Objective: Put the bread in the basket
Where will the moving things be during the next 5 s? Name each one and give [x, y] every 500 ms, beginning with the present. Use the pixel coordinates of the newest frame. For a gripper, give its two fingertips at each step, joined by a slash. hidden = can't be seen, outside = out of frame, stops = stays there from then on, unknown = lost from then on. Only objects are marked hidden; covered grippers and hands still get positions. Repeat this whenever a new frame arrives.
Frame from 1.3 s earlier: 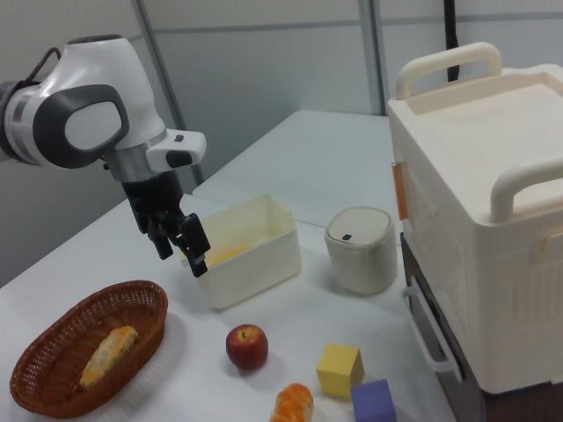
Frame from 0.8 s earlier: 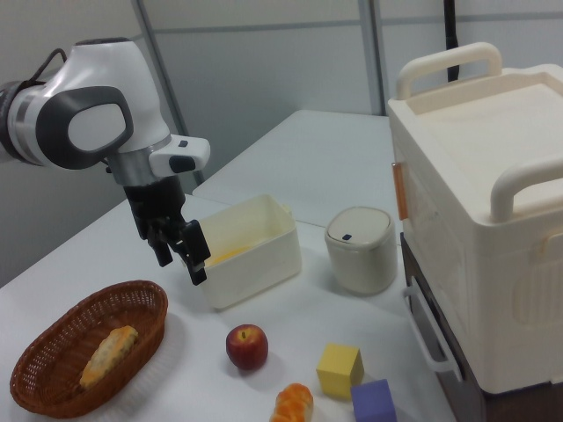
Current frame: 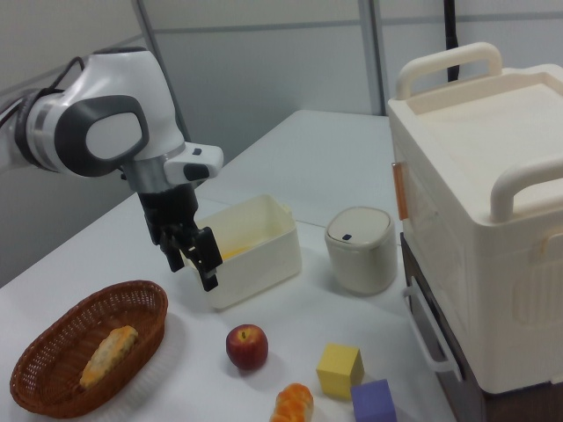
golden bread roll: [292, 409] [292, 409] [292, 409] [292, 409] [292, 409] [279, 400] [266, 391] [201, 355] [132, 317] [108, 323] [106, 349]
gripper: [212, 287]/[181, 270] [238, 308]/[204, 290] [292, 346]/[254, 324] [299, 391]/[258, 370] outside outside [277, 411]/[257, 404] [203, 336]/[184, 334] [134, 312]/[115, 312] [122, 299]/[85, 302] [189, 286]/[154, 283]

